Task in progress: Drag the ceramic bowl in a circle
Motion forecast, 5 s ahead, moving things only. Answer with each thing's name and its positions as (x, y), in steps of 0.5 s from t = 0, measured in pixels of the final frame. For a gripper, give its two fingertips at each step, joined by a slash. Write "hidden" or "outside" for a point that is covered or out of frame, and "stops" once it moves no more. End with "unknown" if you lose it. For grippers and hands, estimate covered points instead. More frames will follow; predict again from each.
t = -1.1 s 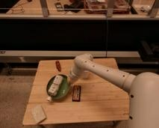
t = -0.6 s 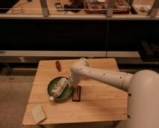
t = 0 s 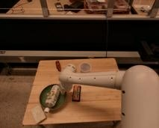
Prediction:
green ceramic bowl: (53, 97) (46, 96) (47, 90) (53, 84) (61, 89) (64, 97) (59, 106) (53, 101) (50, 92) (55, 86) (60, 82)
white plastic bottle: (52, 97) (46, 96) (46, 90) (51, 83) (59, 88) (63, 97) (58, 106) (52, 101) (47, 92) (53, 85) (59, 81)
robot's right gripper: (66, 91)/(62, 93) (58, 90)/(54, 92) (60, 84)/(56, 86) (65, 79)/(62, 79) (75, 85)/(71, 85) (79, 93)/(75, 94) (72, 99)/(68, 101) (64, 92)/(60, 94) (62, 86)/(58, 87) (65, 79)/(61, 79) (73, 78)/(69, 78)

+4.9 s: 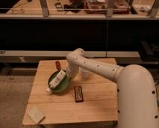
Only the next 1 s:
green ceramic bowl: (59, 81) (67, 85) (68, 93)
white plastic bottle: (57, 80) (65, 84) (66, 92)
robot's right gripper: (72, 78)/(68, 78) (79, 82)/(75, 83) (81, 89)/(77, 90)

